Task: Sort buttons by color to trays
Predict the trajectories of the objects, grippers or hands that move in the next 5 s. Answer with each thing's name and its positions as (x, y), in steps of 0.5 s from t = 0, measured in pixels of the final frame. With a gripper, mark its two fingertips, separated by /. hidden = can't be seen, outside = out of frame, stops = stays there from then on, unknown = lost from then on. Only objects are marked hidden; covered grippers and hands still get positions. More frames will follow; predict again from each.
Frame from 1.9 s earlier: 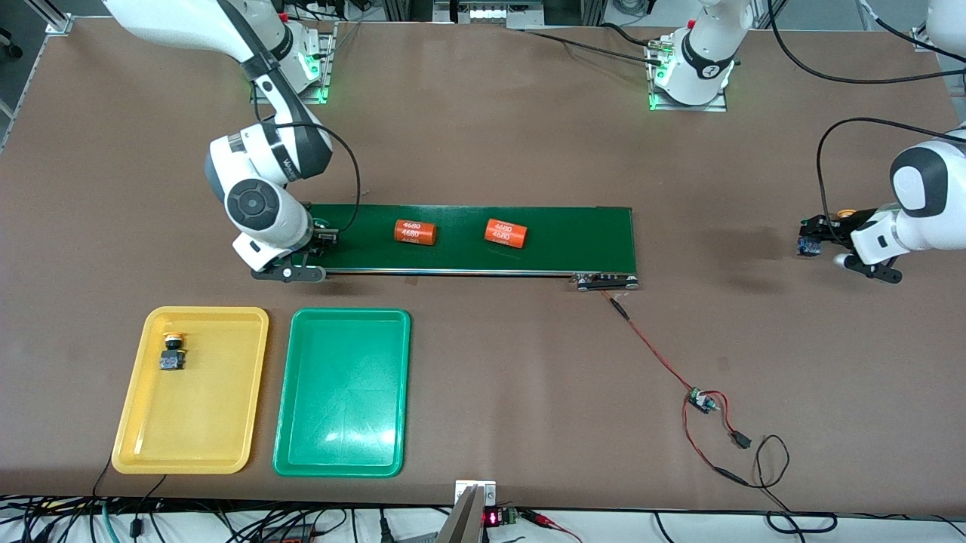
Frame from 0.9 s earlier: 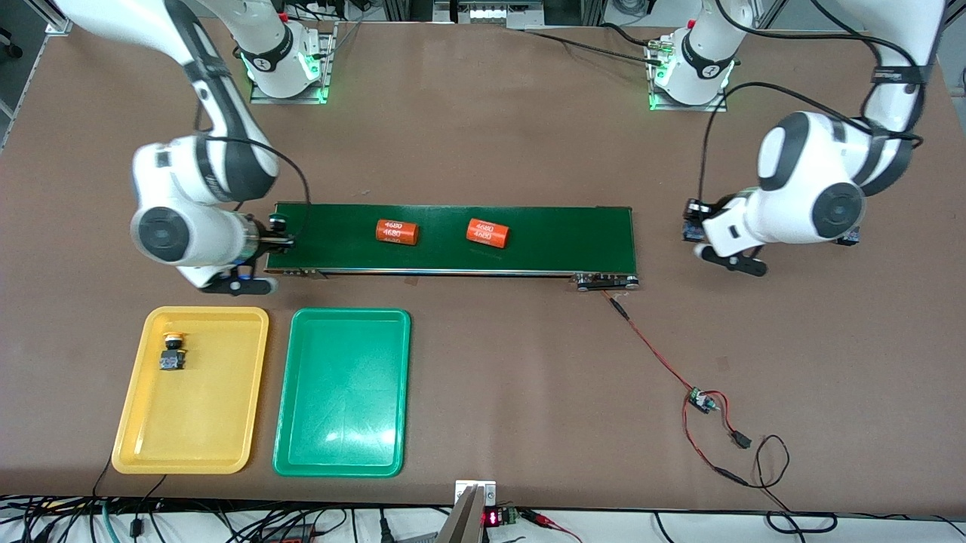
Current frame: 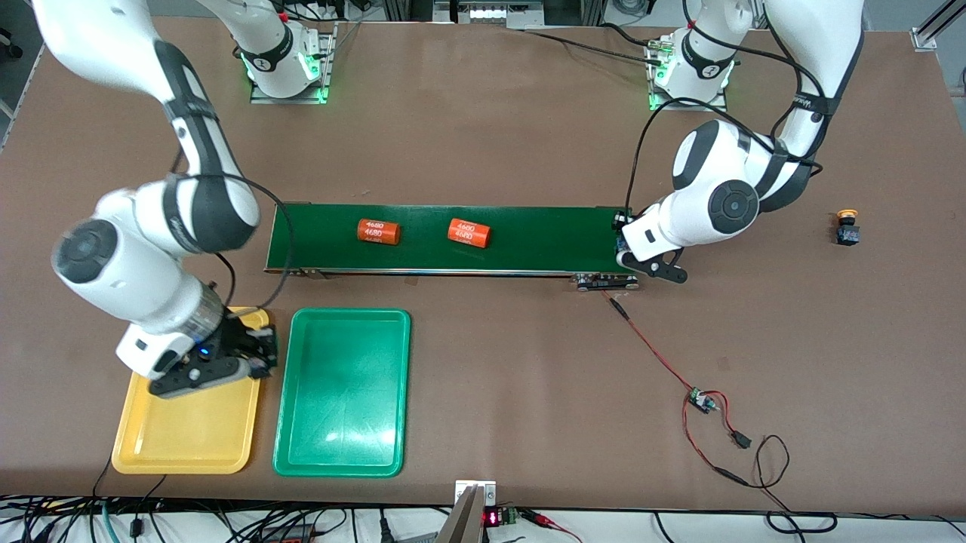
green push button: (266, 350) (345, 383) (353, 400) (343, 412) stops
green push button: (623, 237) (609, 238) (601, 238) (593, 238) (584, 238) (574, 238) (564, 238) (555, 238) (545, 238) (535, 238) (526, 238)
orange cylinder: (379, 232) (367, 232) (359, 231) (350, 231) (341, 231) (331, 231) (321, 231) (312, 231) (302, 231) (292, 229) (279, 231)
orange cylinder: (469, 232) (459, 232) (449, 232) (440, 232) (430, 232) (420, 232) (411, 232) (401, 231) (393, 231) (381, 231) (372, 230)
robot's left gripper: (619, 230)/(635, 236) (604, 236)/(620, 241) (596, 233)/(612, 238) (631, 244)/(669, 255) (762, 249)/(802, 252) (827, 248)/(871, 254) (848, 251)/(889, 260) (847, 251)/(886, 265) (850, 235)/(886, 248) (831, 226)/(864, 239) (835, 230)/(856, 241)
robot's right gripper: (251, 368)/(272, 363) (333, 401)/(352, 392) (328, 409)/(358, 395) (320, 408)/(363, 388) (289, 359)/(334, 342) (214, 289)/(264, 278) (160, 228)/(213, 223) (183, 200)/(234, 198) (195, 197)/(246, 195) stops

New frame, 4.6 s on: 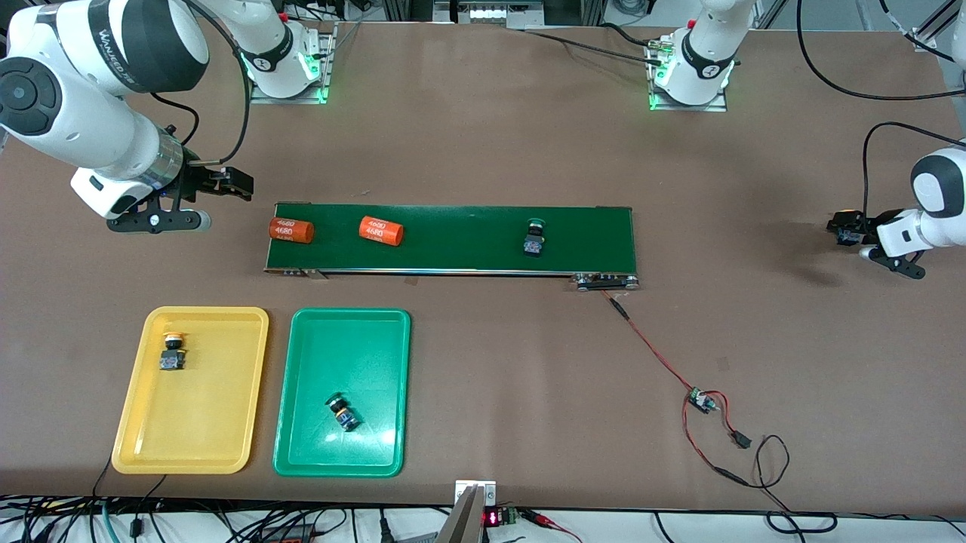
green push button: (534, 238) (525, 238) (516, 237) (506, 237) (497, 237) (487, 237) (478, 237) (470, 237) (461, 237) (452, 237) (444, 237)
yellow push button: (844, 228) (828, 230) (813, 233) (783, 236) (716, 240) (649, 243) (597, 246) (591, 246) (585, 246) (578, 246) (570, 246)
orange cylinder: (291, 229) (278, 231) (264, 234) (252, 234) (248, 231) (243, 227) stops
orange cylinder: (380, 231) (372, 230) (363, 230) (354, 229) (344, 229) (335, 229) (325, 229) (316, 229) (308, 229) (300, 229) (292, 229)
robot's left gripper: (831, 226)/(863, 240) (837, 231)/(855, 240) (839, 233)/(854, 242) (756, 245)/(772, 254) (664, 242)/(682, 248) (600, 237)/(618, 242) (587, 256)/(605, 260) (583, 254)/(601, 258) (583, 256)/(623, 265) (688, 272)/(733, 272) (759, 273)/(807, 267)
robot's right gripper: (194, 197)/(246, 196) (195, 198)/(246, 197) (190, 198)/(241, 198) (163, 189)/(215, 191) (136, 178)/(189, 182) (136, 174)/(189, 178) (132, 173)/(186, 177) (131, 171)/(184, 175) (133, 189)/(186, 194) (151, 195)/(203, 201) (174, 198)/(226, 205)

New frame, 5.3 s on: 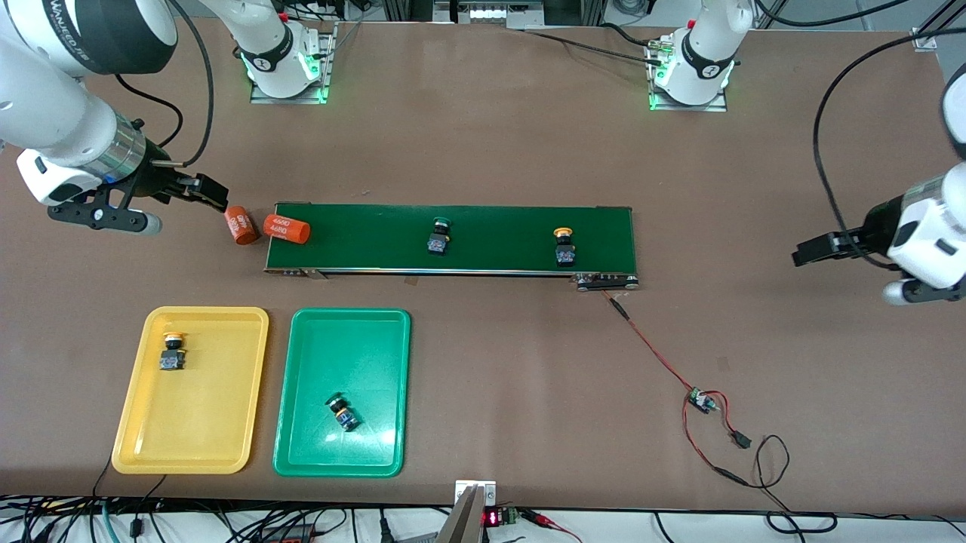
green push button: (439, 237) (431, 237) (422, 237) (413, 236) (404, 235) (394, 235) (385, 235) (374, 235) (365, 235) (356, 234) (348, 234)
yellow push button: (565, 246) (556, 246) (547, 246) (539, 246) (529, 246) (520, 246) (510, 246) (500, 246) (491, 246) (481, 246) (471, 246)
orange cylinder: (240, 225) (240, 225) (236, 225) (220, 228) (202, 232) (185, 238) (175, 243) stops
orange cylinder: (287, 229) (278, 228) (266, 229) (258, 223) stops
robot's left gripper: (798, 259)/(849, 253) (842, 242)/(898, 236) (837, 232)/(893, 228) (843, 228)/(900, 223) (841, 229)/(899, 224) (840, 225)/(900, 222) (844, 220)/(905, 216) stops
robot's right gripper: (169, 200)/(221, 207) (163, 207)/(214, 211) (216, 221)/(263, 223) (273, 202)/(318, 202) (292, 194)/(336, 200) (318, 212)/(358, 219) (340, 223)/(379, 227) (342, 227)/(381, 228) (342, 227)/(381, 228) (334, 234)/(367, 235) (341, 239)/(354, 239)

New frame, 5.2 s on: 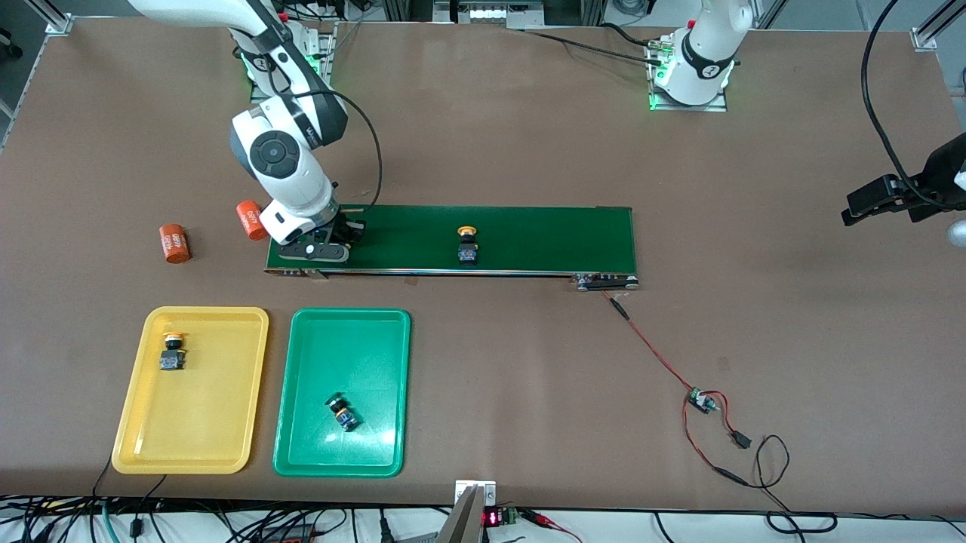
green push button: (343, 234) (339, 281) (336, 329) (335, 367) (343, 378) (353, 383) stops
yellow push button: (468, 246) (457, 246) (447, 246) (437, 246) (428, 245) (418, 244) (409, 244) (400, 244) (390, 244) (380, 244) (370, 244)
robot's right gripper: (334, 243)/(349, 244) (299, 282)/(315, 283) (295, 350)/(311, 348) (331, 371)/(345, 366) (326, 376)/(353, 366) (301, 357)/(342, 345) (262, 304)/(309, 299) (257, 265)/(305, 262) (249, 223)/(295, 225) (281, 222)/(324, 225) (313, 235)/(355, 236)

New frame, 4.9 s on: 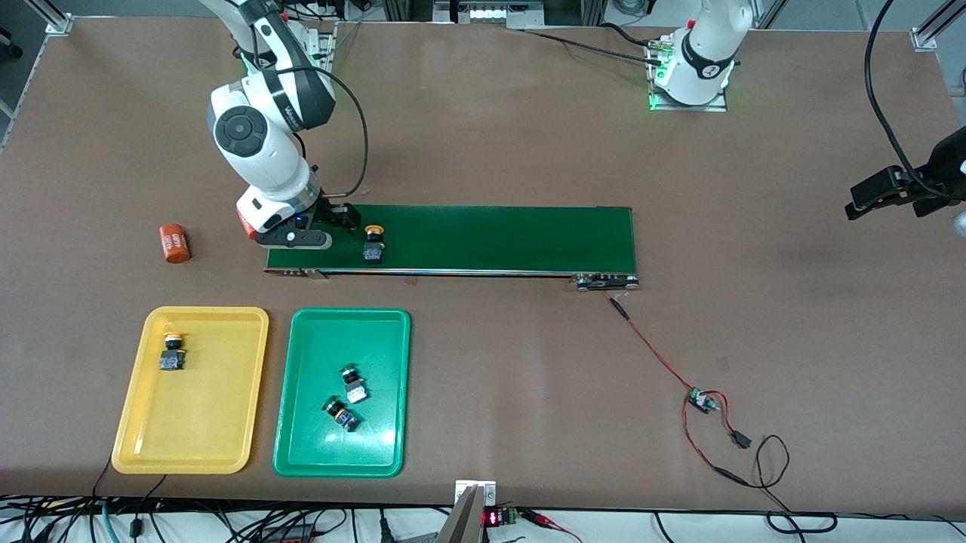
yellow push button: (373, 244) (364, 244) (355, 243) (346, 243) (330, 248) (314, 253) (238, 282) (213, 319) (210, 341) (214, 349) (217, 357)
robot's right gripper: (308, 232)/(350, 233) (317, 240)/(358, 240) (324, 247)/(364, 247) (328, 251)/(362, 251) (333, 255)/(349, 255) (301, 266)/(319, 266) (227, 295)/(248, 291) (205, 333)/(222, 325) (203, 356)/(219, 346) (201, 357)/(217, 346) (192, 364)/(221, 344)

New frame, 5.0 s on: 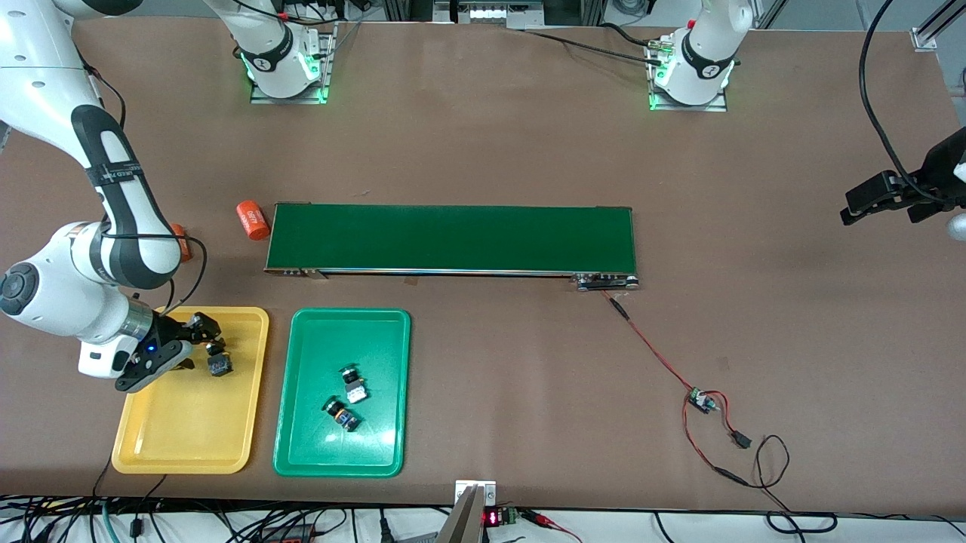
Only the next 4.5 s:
robot's right gripper: (192, 364)/(221, 344) (184, 356)/(220, 335) (161, 306)/(206, 295) (117, 236)/(172, 233) (78, 173)/(137, 175) (79, 150)/(137, 153) (76, 141)/(135, 144) (83, 142)/(140, 151) (95, 149)/(152, 156) (89, 154)/(146, 158)

